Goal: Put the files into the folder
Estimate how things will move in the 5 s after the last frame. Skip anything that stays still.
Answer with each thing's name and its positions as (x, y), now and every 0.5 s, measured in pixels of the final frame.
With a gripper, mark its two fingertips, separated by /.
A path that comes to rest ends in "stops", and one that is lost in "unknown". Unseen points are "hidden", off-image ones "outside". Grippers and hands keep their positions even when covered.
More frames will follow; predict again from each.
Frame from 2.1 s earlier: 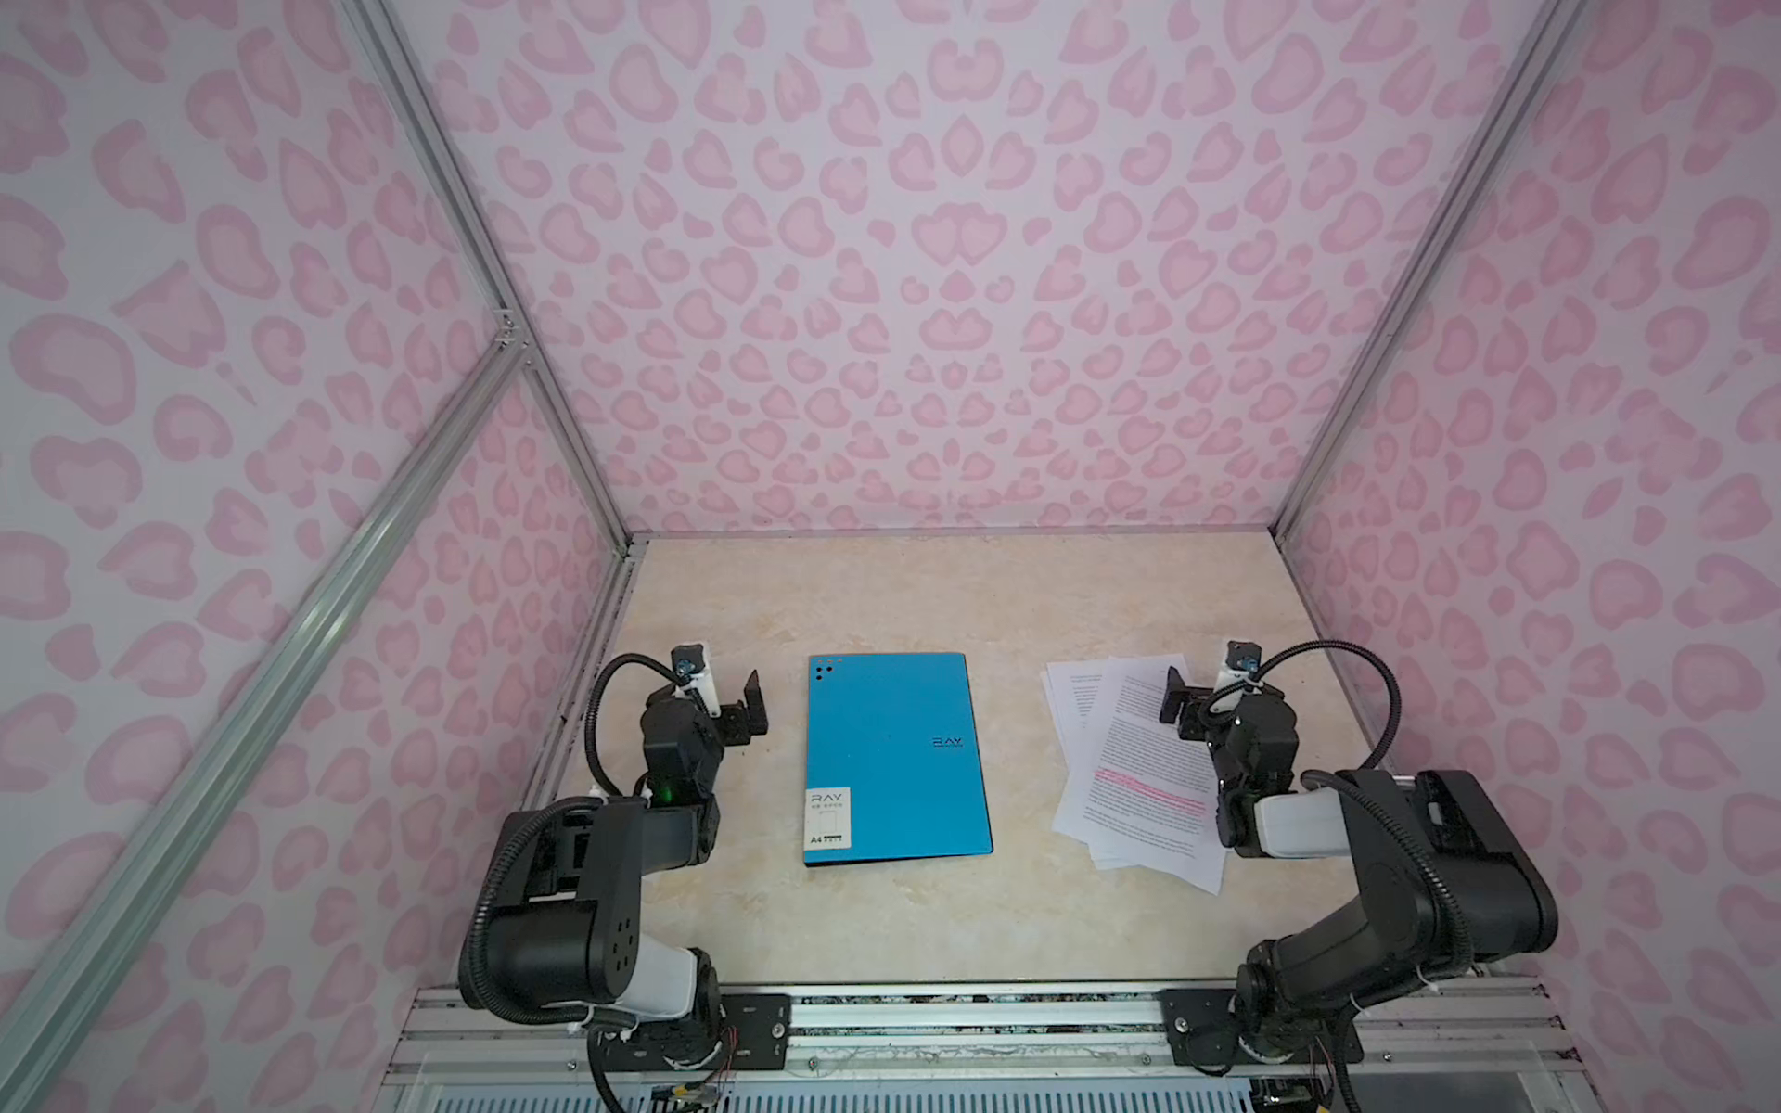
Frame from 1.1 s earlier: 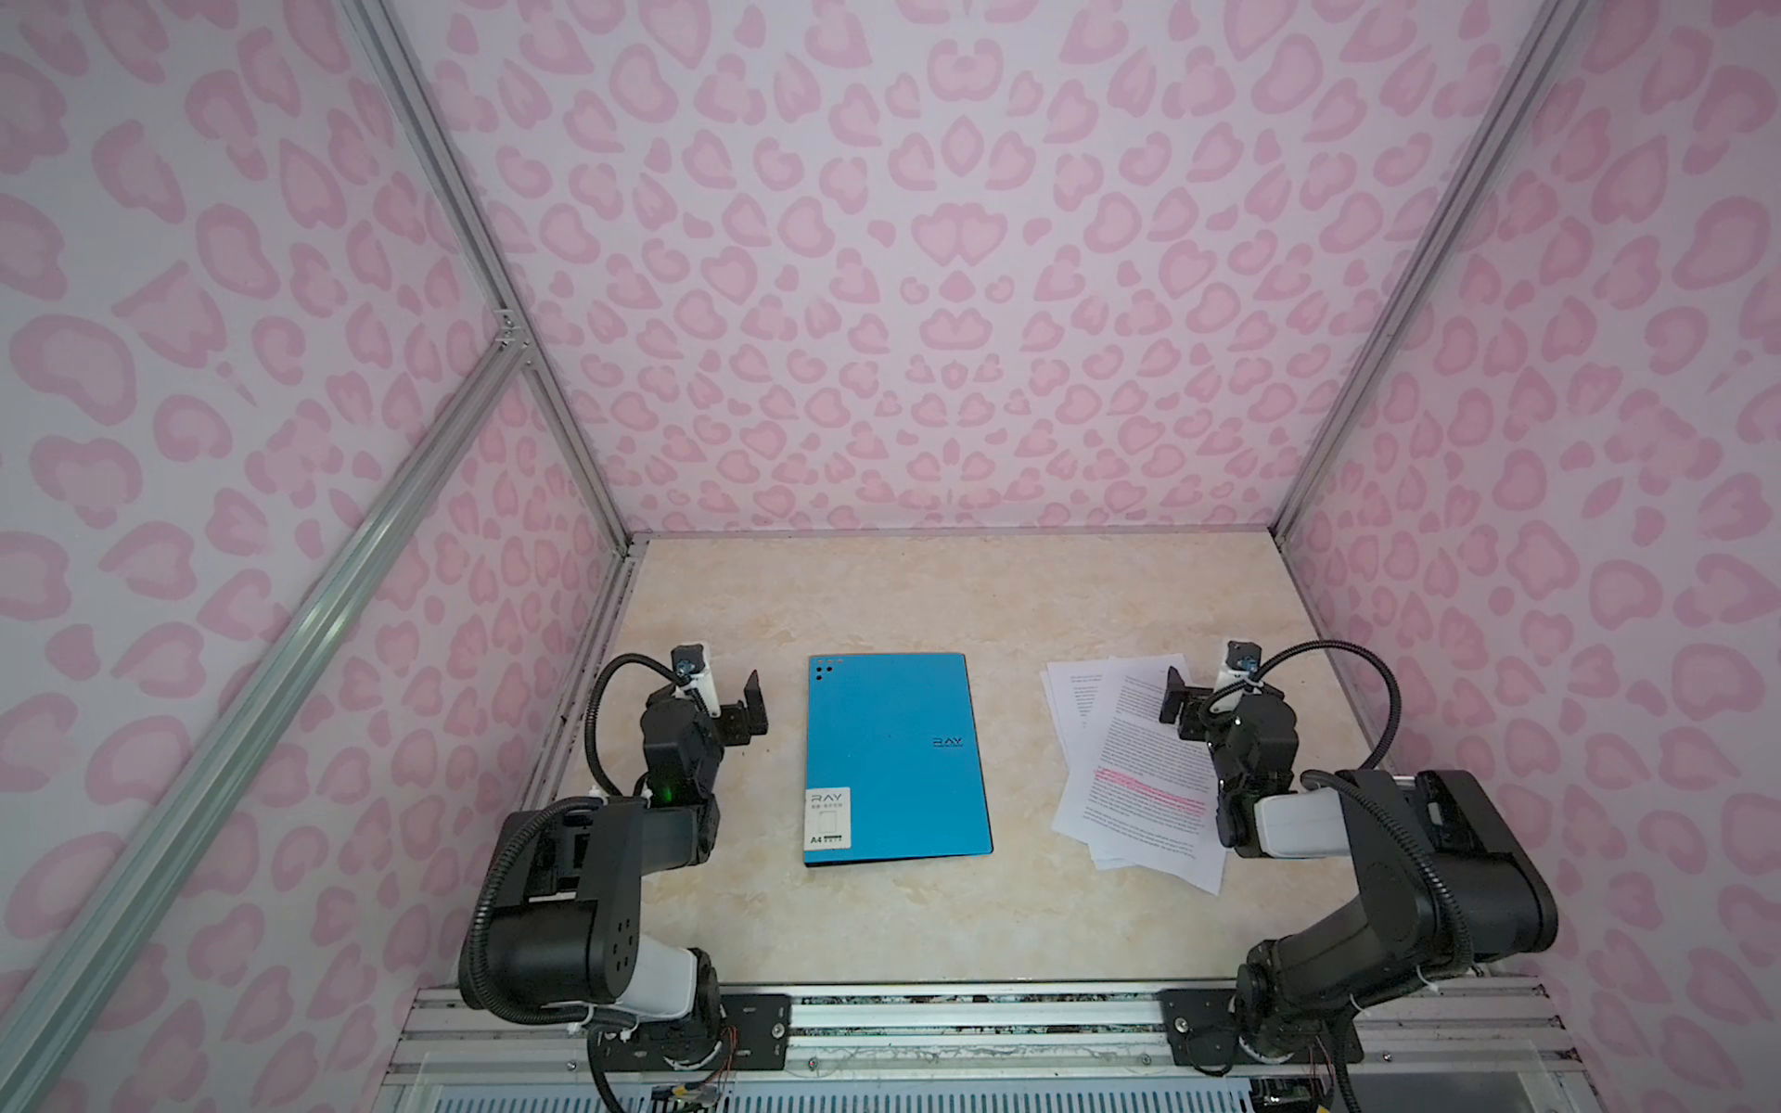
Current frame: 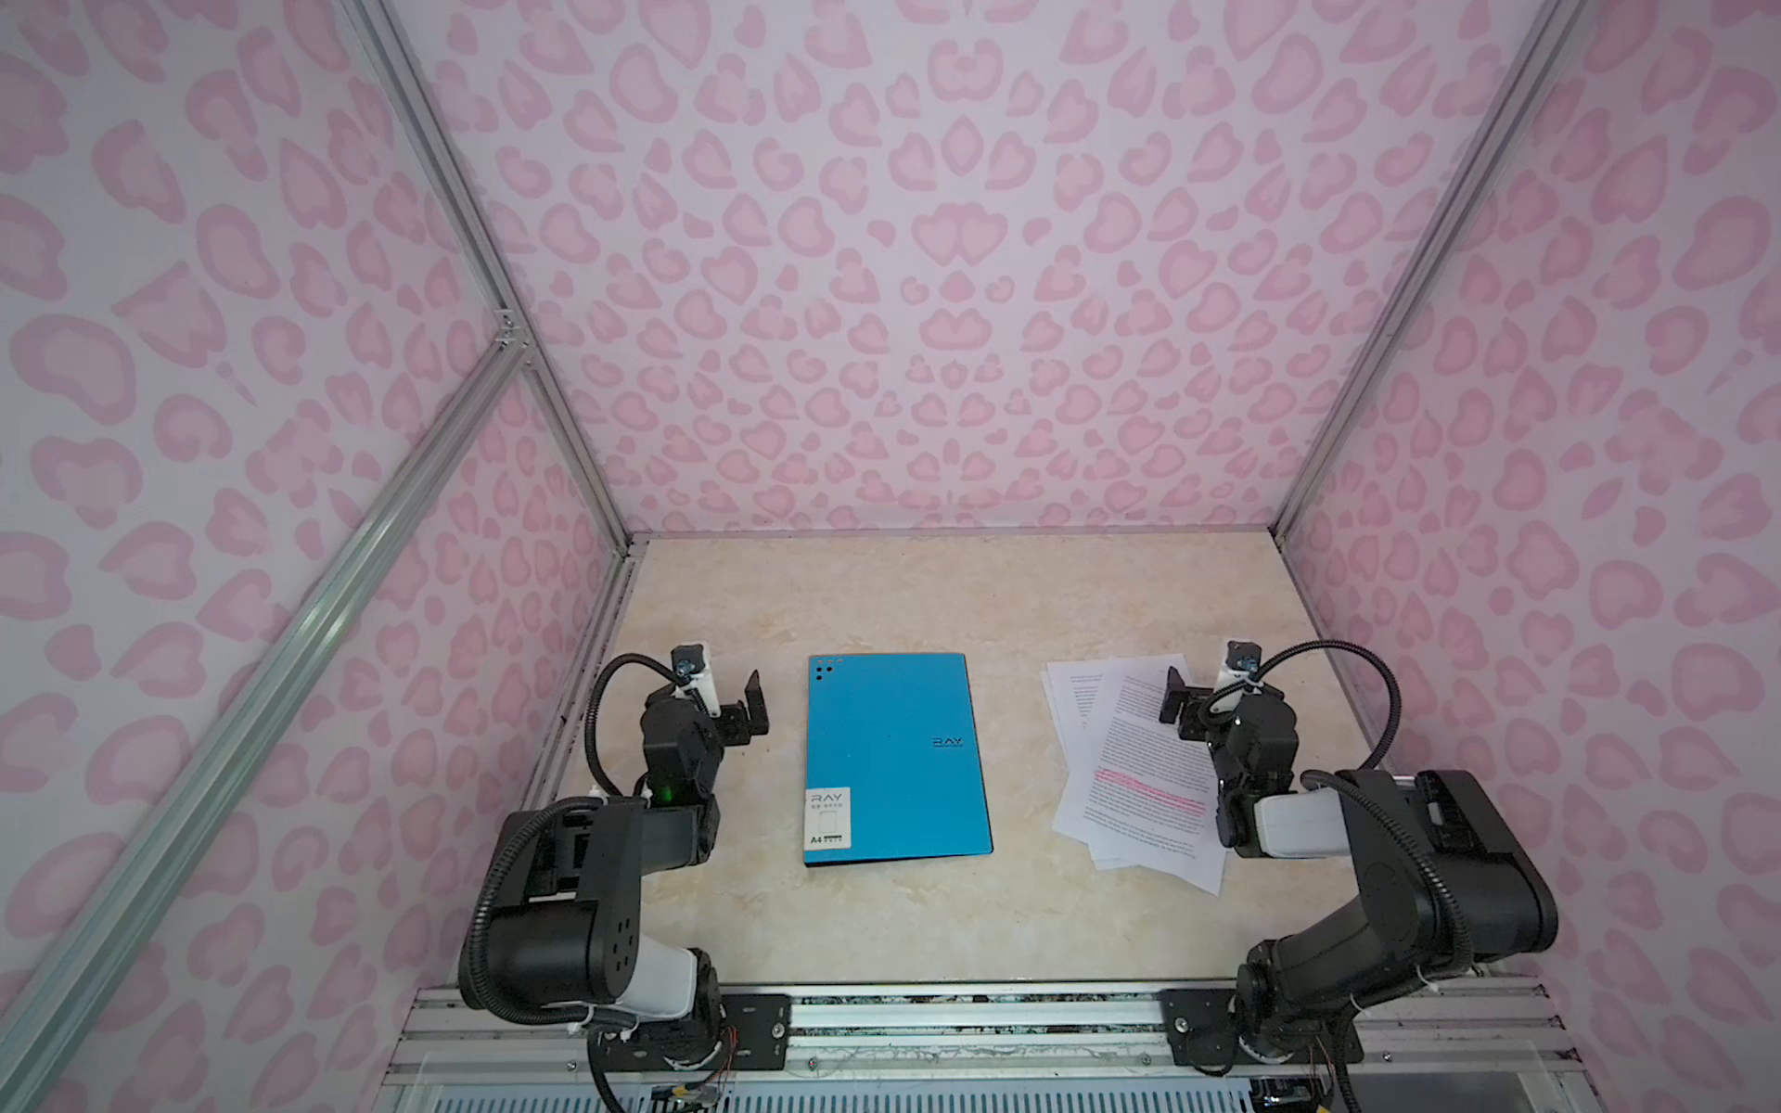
robot's left gripper: (685, 679)/(754, 675) (685, 669)/(753, 664) (683, 617)/(754, 631) (693, 708)/(759, 748) (743, 761)/(786, 826) (812, 782)/(835, 857) (836, 801)/(847, 876) (840, 794)/(853, 867) (840, 786)/(855, 857) (837, 774)/(856, 844) (835, 769)/(855, 832)
robot's right gripper: (1173, 671)/(1242, 676) (1173, 671)/(1242, 676) (1185, 671)/(1254, 679) (1209, 582)/(1283, 607) (1154, 700)/(1214, 725) (1080, 778)/(1140, 795) (1090, 786)/(1148, 809) (1092, 789)/(1150, 812) (1093, 783)/(1150, 805) (1086, 785)/(1143, 807) (1058, 783)/(1109, 801)

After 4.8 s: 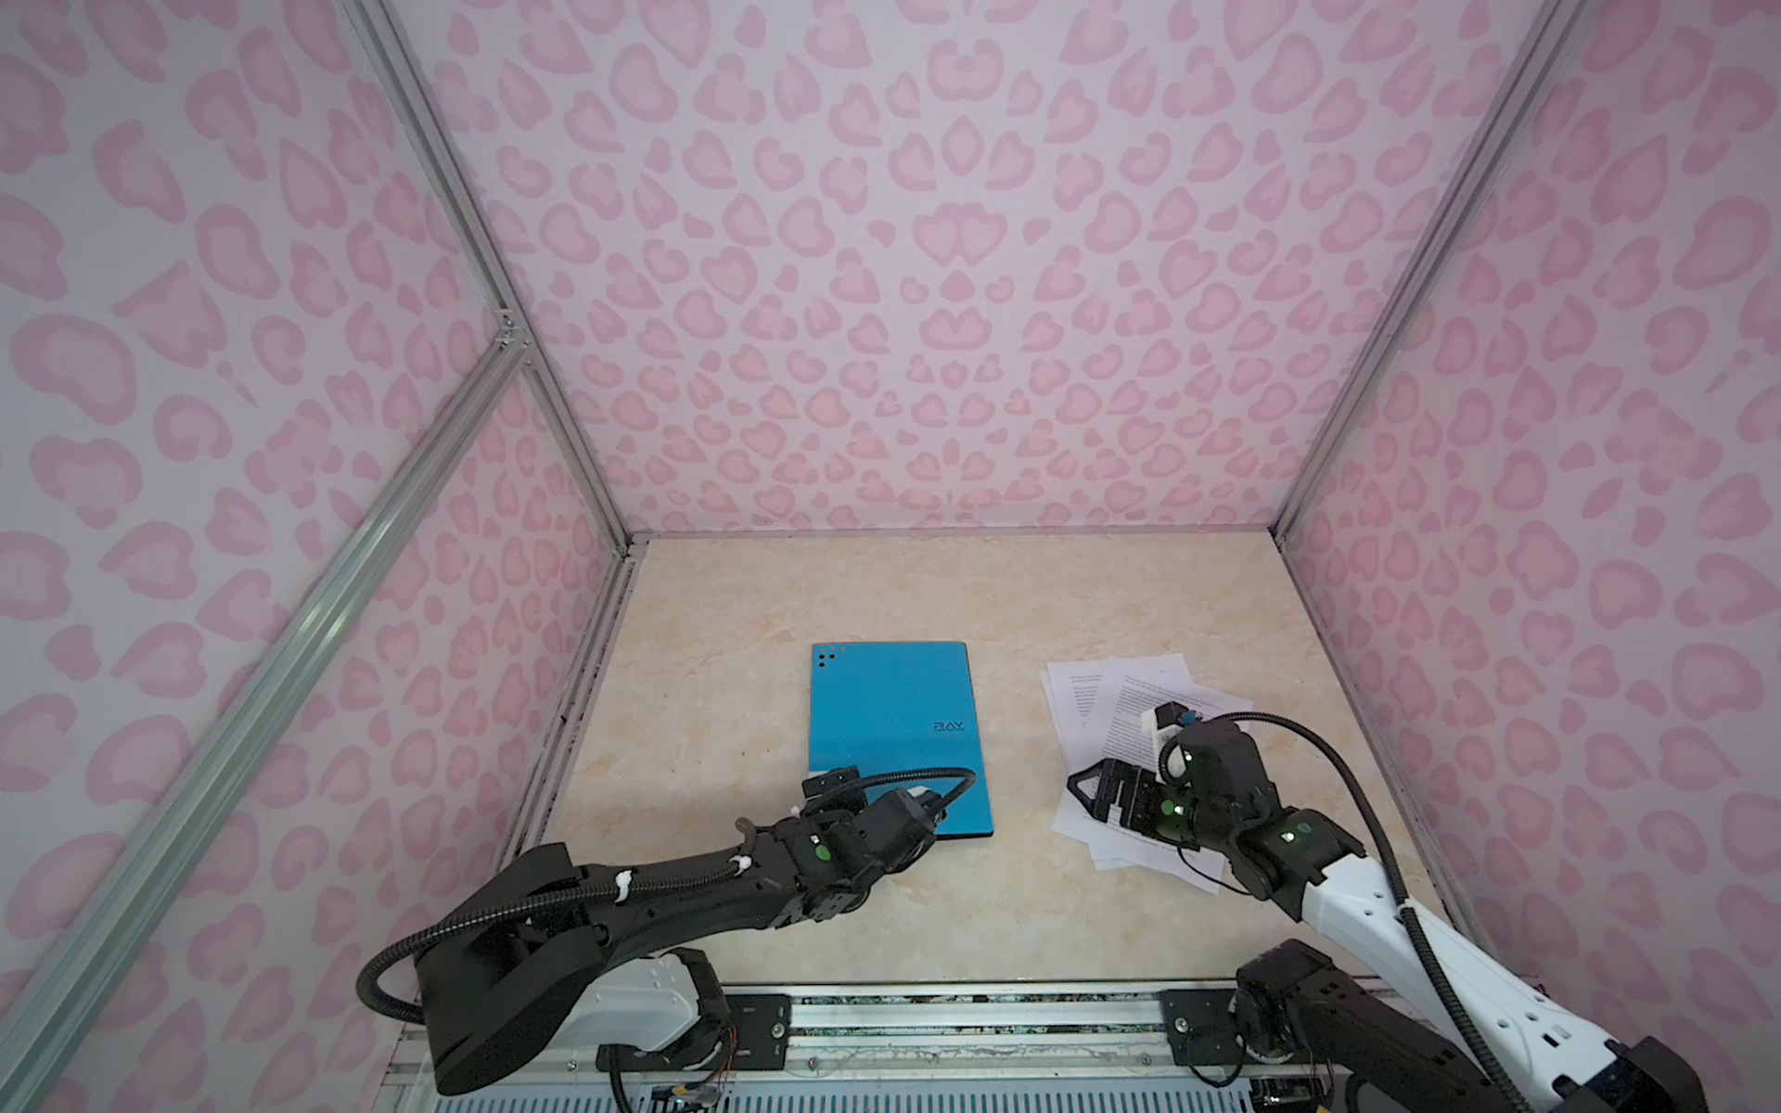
robot's right gripper: (1070, 782)/(1123, 801) (1025, 781)/(1072, 795) (964, 791)/(1008, 801) (944, 786)/(983, 796) (938, 782)/(975, 794) (939, 778)/(977, 790) (945, 773)/(982, 784) (951, 780)/(988, 792) (947, 779)/(984, 792) (940, 772)/(974, 787) (934, 762)/(963, 780)

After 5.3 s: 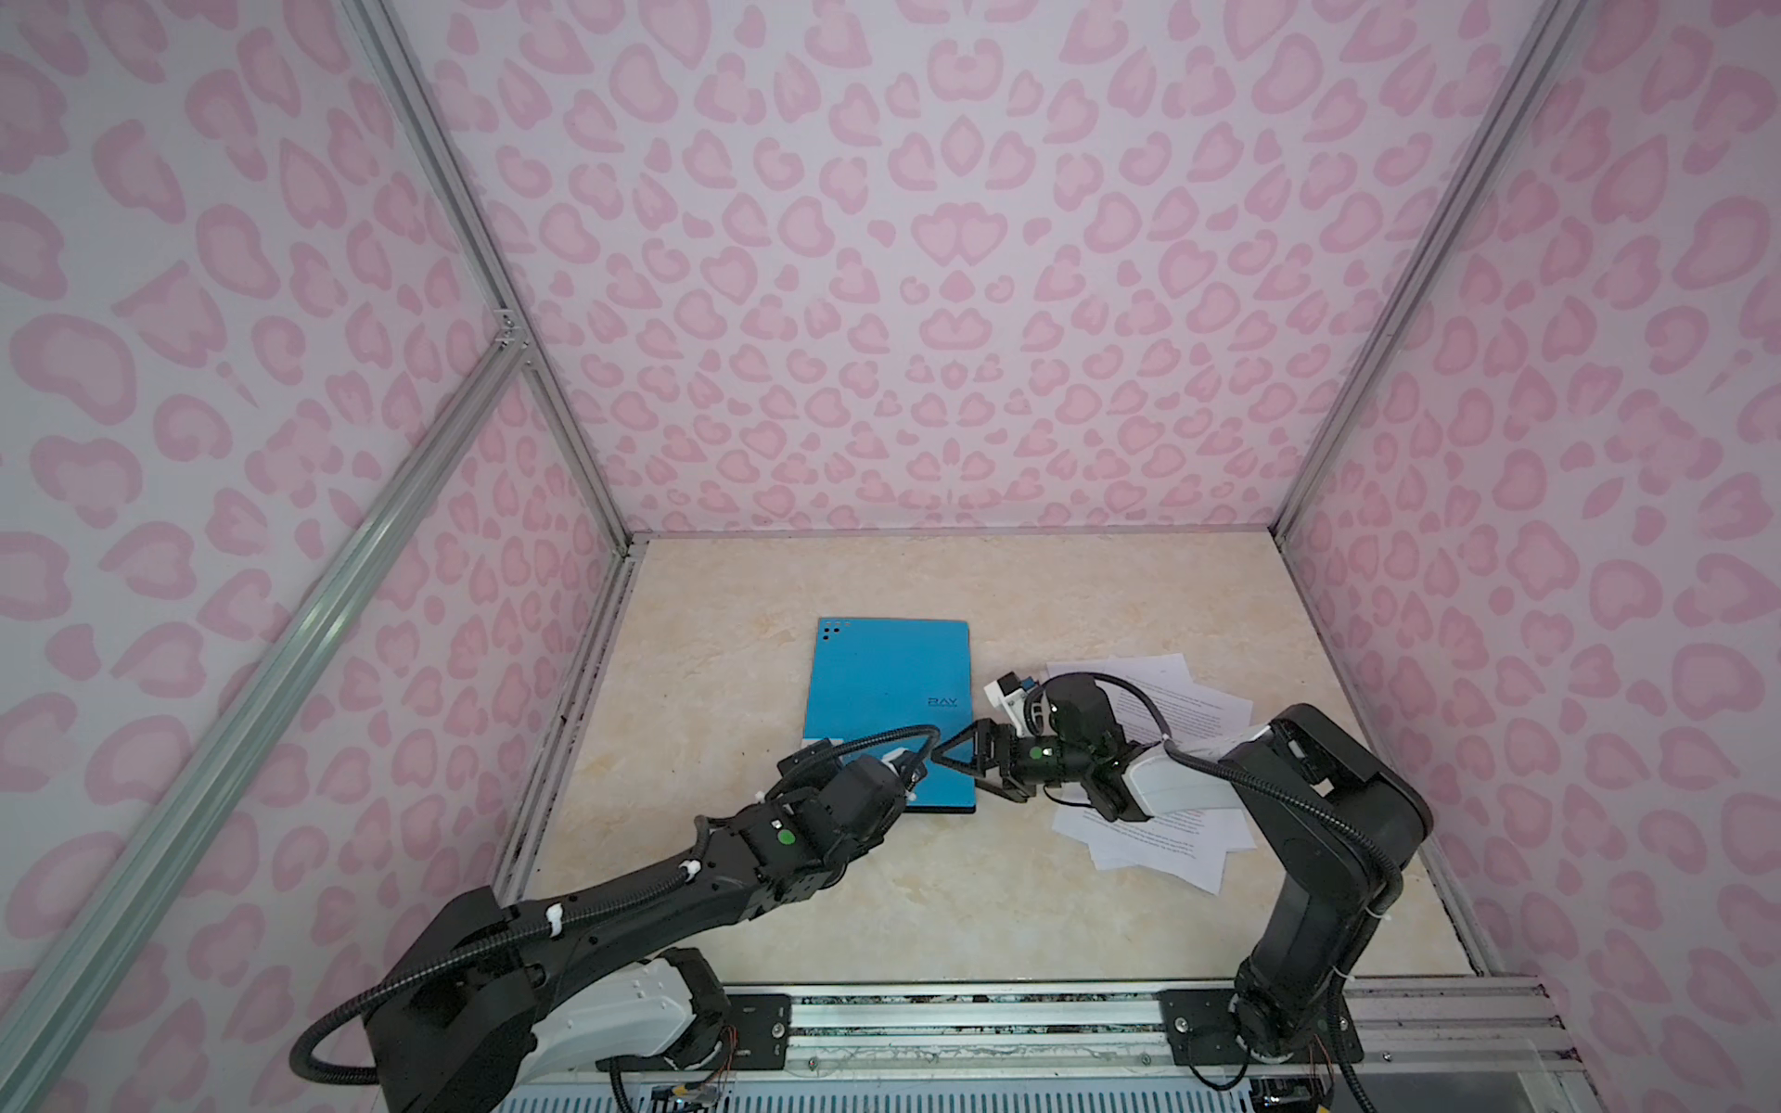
blue folder with black interior: (888, 712) (879, 707) (871, 701) (855, 696) (845, 693) (839, 693) (834, 693) (829, 693) (839, 705) (863, 730) (867, 736)
robot's left gripper: (817, 745)/(852, 807) (754, 663)/(821, 701) (756, 627)/(824, 640) (764, 602)/(826, 599) (767, 612)/(828, 602) (740, 618)/(790, 612) (730, 622)/(757, 620) (741, 636)/(745, 636) (760, 655)/(764, 654) (767, 679)/(770, 678) (766, 691)/(769, 691)
robot's right gripper: (933, 755)/(961, 776) (913, 730)/(940, 745) (861, 700)/(894, 708) (796, 687)/(828, 692) (758, 672)/(787, 678) (742, 677)/(770, 686) (781, 696)/(810, 705) (857, 765)/(906, 764) (910, 781)/(963, 779) (954, 798)/(1008, 794) (997, 820)/(1050, 815)

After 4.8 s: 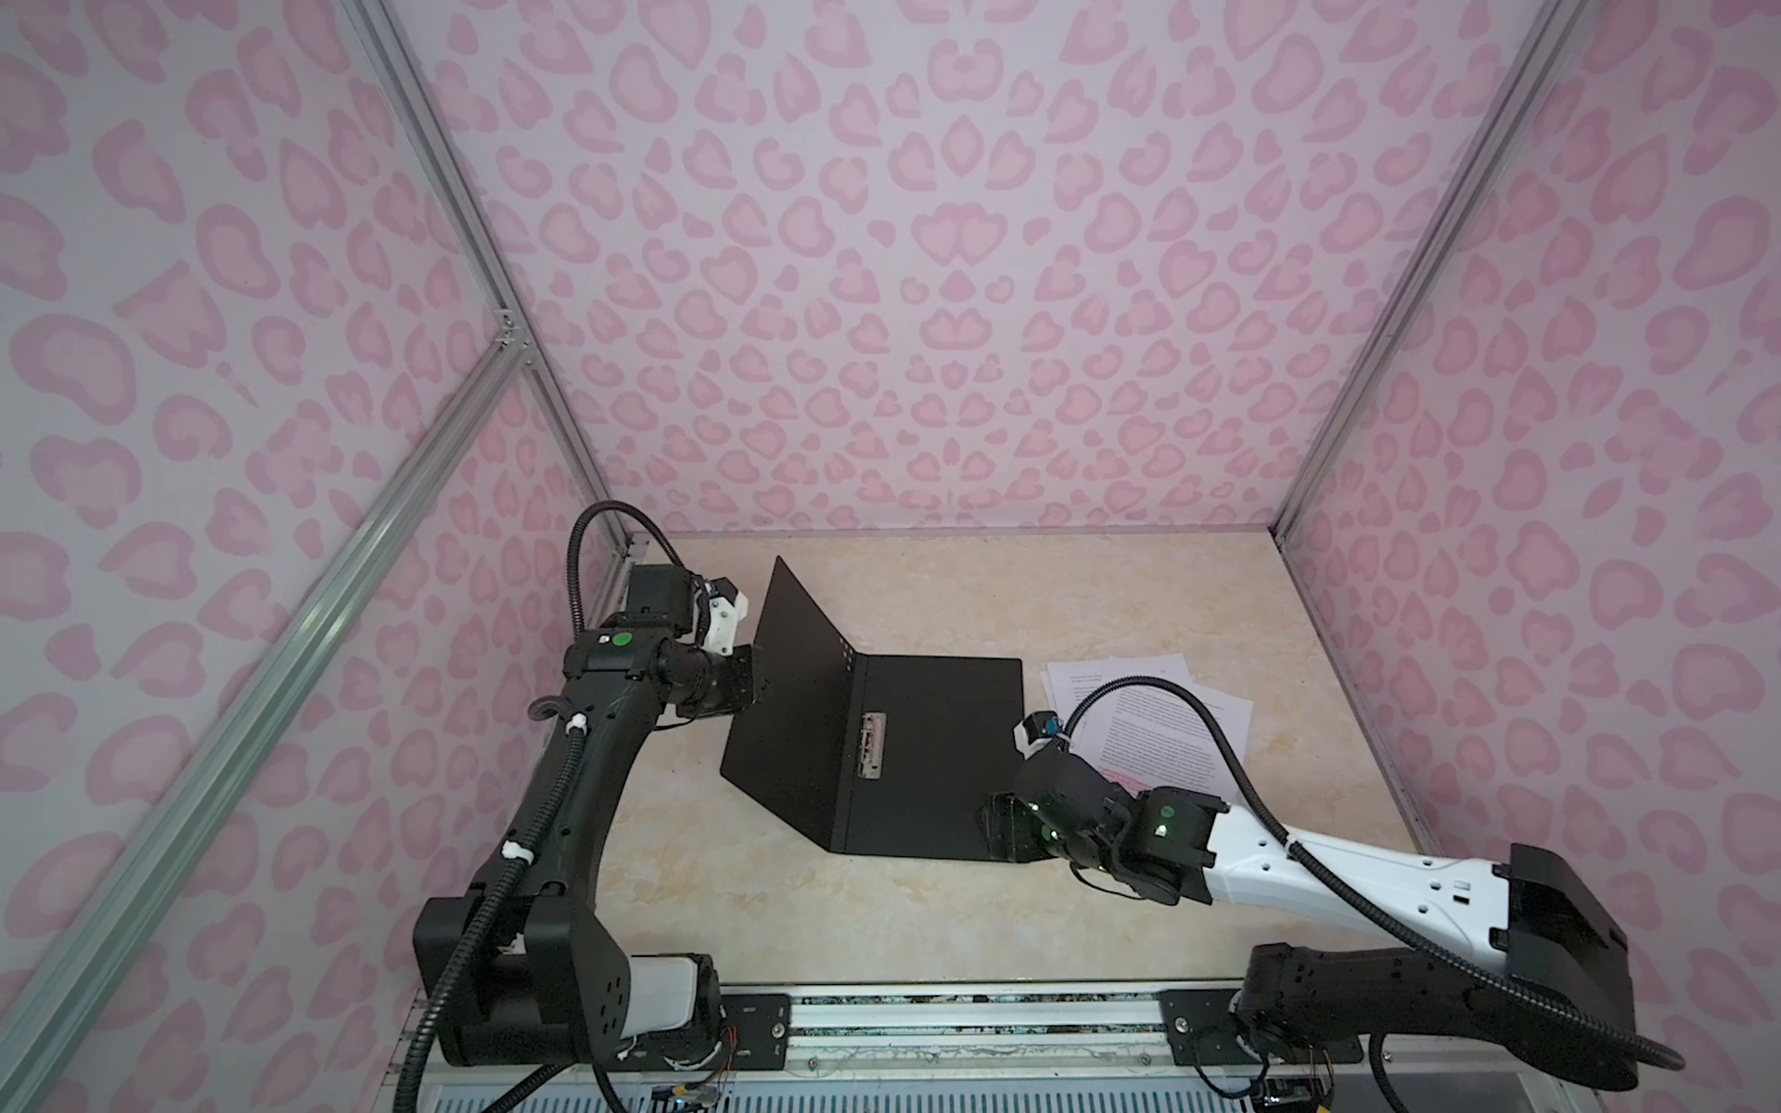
robot's left gripper: (766, 689)/(769, 689) (764, 698)/(768, 697) (761, 726)/(764, 726) stops
robot's right gripper: (977, 815)/(1032, 809) (996, 809)/(1042, 805) (954, 775)/(986, 769) (896, 776)/(918, 769) (888, 794)/(903, 789) (885, 793)/(897, 789) stops

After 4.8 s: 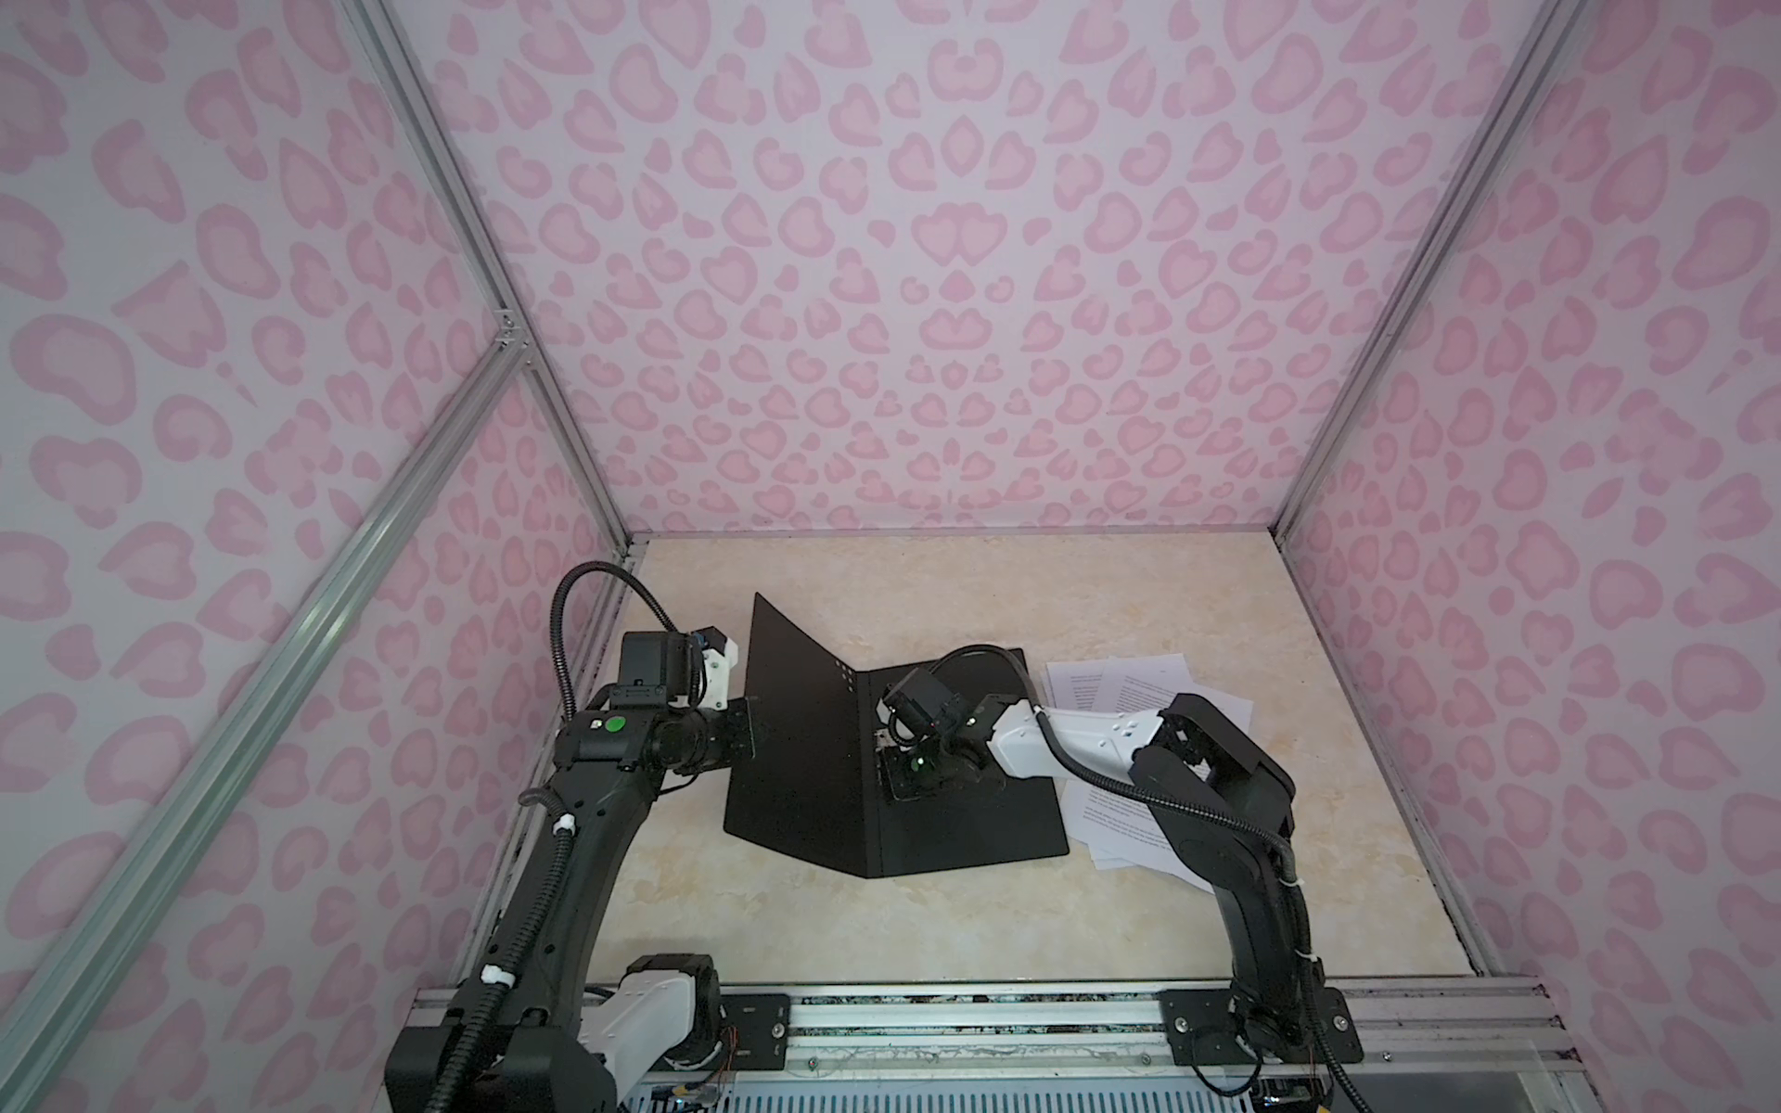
robot's right gripper: (888, 789)/(888, 789) (889, 789)/(890, 788) (890, 788)/(891, 787) (889, 781)/(890, 781) (886, 769)/(887, 769) (879, 762)/(884, 761) (863, 748)/(879, 744) (894, 756)/(897, 755) (859, 776)/(863, 775) (845, 747)/(850, 747) (846, 716)/(853, 715)

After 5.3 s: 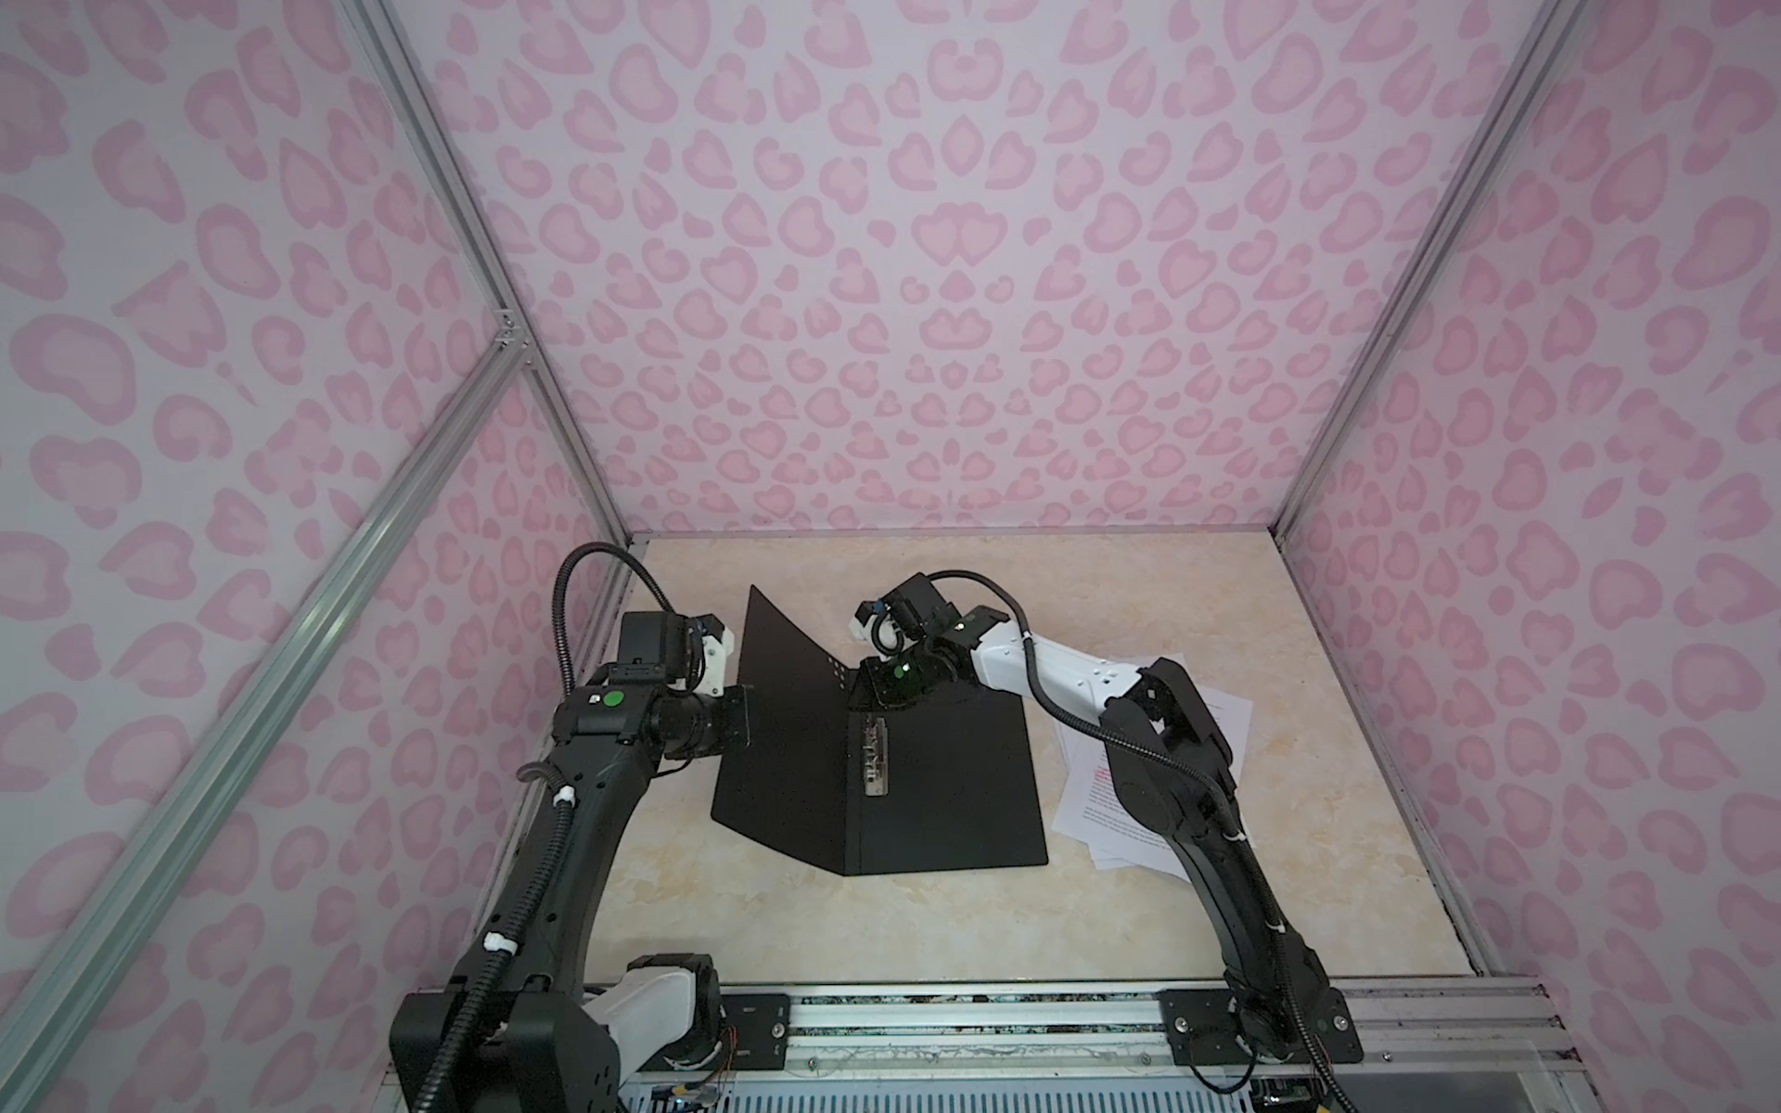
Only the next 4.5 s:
robot's left gripper: (750, 724)/(754, 723) (748, 717)/(752, 717) (715, 720)/(733, 717) (680, 756)/(747, 741) (658, 758)/(728, 740) (661, 741)/(733, 729) (700, 747)/(763, 740) (757, 741)/(811, 751) (789, 742)/(838, 758) (793, 745)/(841, 760)
robot's right gripper: (846, 707)/(857, 705) (865, 686)/(878, 684) (965, 757)/(982, 756) (998, 792)/(1017, 793) (1011, 796)/(1039, 798) (995, 816)/(1022, 816) (992, 787)/(1020, 784) (1135, 752)/(1195, 770) (1204, 788)/(1268, 841) (1179, 818)/(1238, 874)

